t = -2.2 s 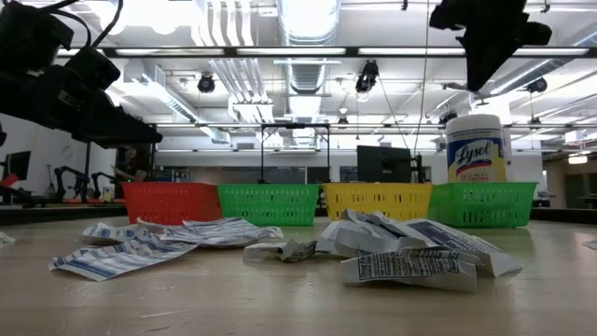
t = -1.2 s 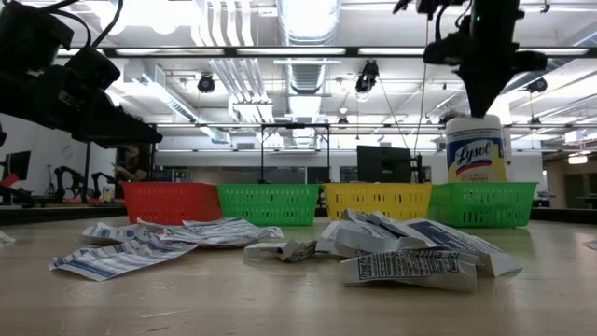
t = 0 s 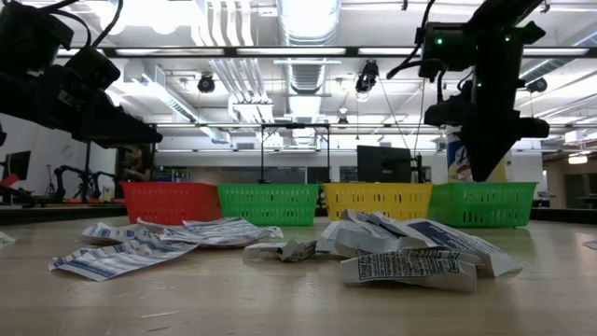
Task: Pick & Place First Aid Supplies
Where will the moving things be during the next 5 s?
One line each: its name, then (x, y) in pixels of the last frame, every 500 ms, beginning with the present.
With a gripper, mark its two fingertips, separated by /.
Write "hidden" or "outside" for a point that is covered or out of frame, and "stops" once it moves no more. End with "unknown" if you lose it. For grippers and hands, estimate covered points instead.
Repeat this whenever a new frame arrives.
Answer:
robot's right gripper: (479, 182)/(479, 182) (478, 182)/(478, 182) (477, 184)/(484, 185) (462, 164)/(469, 165) (457, 147)/(458, 147) (447, 55)/(446, 55) (433, 74)/(432, 74) (439, 128)/(435, 132) (451, 171)/(430, 181) (446, 178)/(430, 185) (456, 204)/(439, 210)

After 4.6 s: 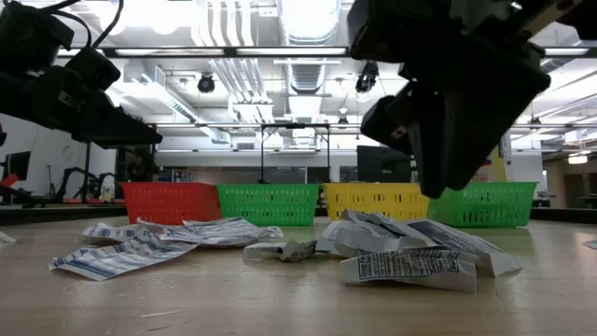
white packet with blue label: (457, 245) (457, 245) (457, 245) (467, 251) (482, 259) (483, 257) (492, 253) (502, 245) (514, 219) (527, 185) (470, 133)
white printed packet: (410, 238) (410, 238) (410, 238) (413, 241) (416, 246) (419, 246) (425, 246) stops
creased white packet: (381, 244) (381, 244) (381, 244) (387, 244) (396, 245) (398, 246) (398, 247) (392, 245) stops
robot's right gripper: (451, 185)/(434, 192) (455, 206)/(438, 212) (439, 202)/(423, 208) (451, 250)/(436, 253) (453, 251)/(439, 254) (447, 258)/(446, 258) (457, 234)/(457, 234) (468, 219)/(468, 219) (486, 228)/(486, 228) (493, 170)/(493, 170) (462, 121)/(462, 121)

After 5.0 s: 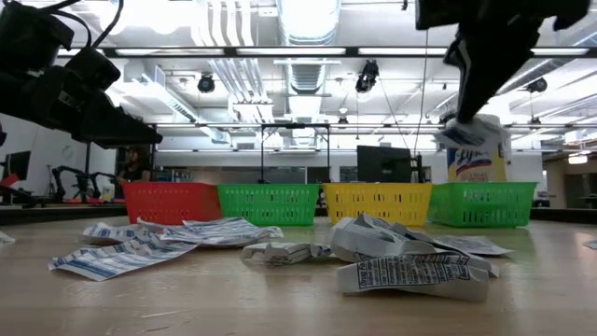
white packet with blue label: (470, 133) (465, 122) (462, 121) (471, 150) (468, 170) (465, 182) (465, 187) (466, 194) hidden hidden hidden
robot's right gripper: (462, 121)/(462, 121) (460, 94)/(460, 94) (470, 108)/(470, 108) (482, 142)/(482, 142) (471, 156)/(471, 156) (474, 174)/(474, 174) (473, 175)/(473, 175) (471, 176)/(476, 176) (451, 162)/(463, 162) (439, 146)/(445, 148) (432, 106)/(432, 112)

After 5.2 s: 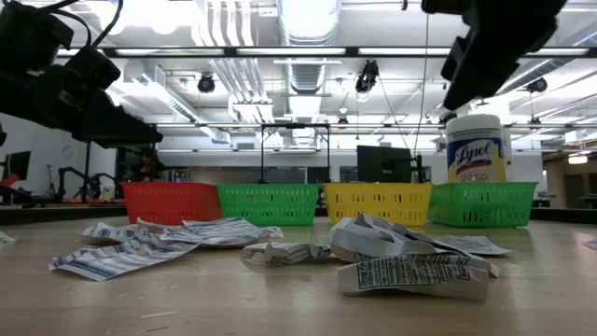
flat white sachet: (471, 245) (471, 245) (471, 245) (471, 245) (471, 245) (471, 243) (468, 233) (466, 223) (463, 200) (458, 127) (454, 73)
robot's right gripper: (453, 100)/(449, 106) (465, 110)/(455, 118) (486, 178)/(456, 180) (479, 231)/(449, 223) (459, 227)/(434, 221) (458, 229)/(436, 224) (464, 251)/(448, 246) (460, 251)/(458, 251) (459, 191)/(458, 191) (444, 89)/(444, 89) (455, 70)/(455, 70)

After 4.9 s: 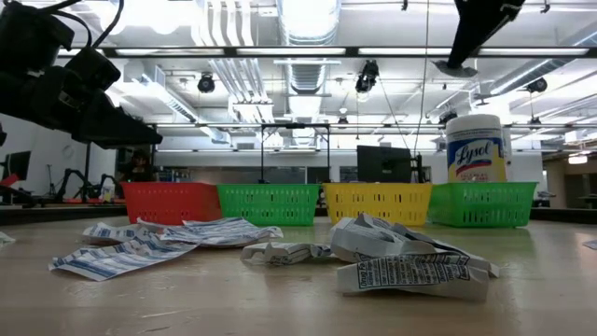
flat white sachet: (454, 69) (455, 88) (466, 123) (474, 153) (477, 171) (479, 184) hidden hidden hidden hidden hidden
robot's right gripper: (451, 67)/(452, 67) (453, 84)/(453, 84) (465, 113)/(465, 113) (471, 152)/(471, 152) (477, 170)/(477, 170) (478, 183)/(478, 183) (475, 196)/(476, 196) (476, 190)/(480, 188) (469, 155)/(473, 157) (468, 102)/(470, 106) (469, 25)/(467, 34)

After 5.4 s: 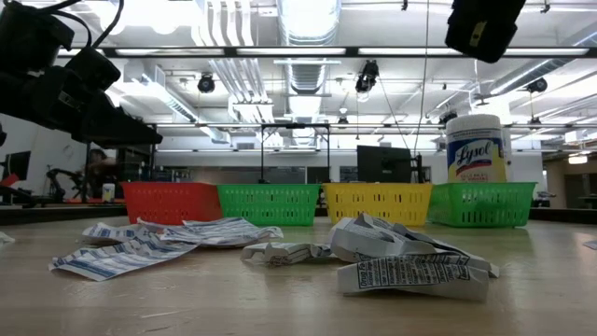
white printed packet: (429, 245) (429, 245) (429, 245) (429, 245) (429, 245) (429, 245) (437, 251) (442, 254) (442, 252) (443, 213) (445, 152)
robot's right gripper: (458, 12)/(455, 22) (502, 97)/(496, 106) (490, 116)/(477, 125) (439, 162)/(428, 168) (429, 161)/(414, 173) (420, 211)/(413, 216) (416, 238)/(414, 239) (427, 246)/(425, 245) (418, 243)/(418, 243) (422, 227)/(422, 227) (430, 137)/(430, 137)

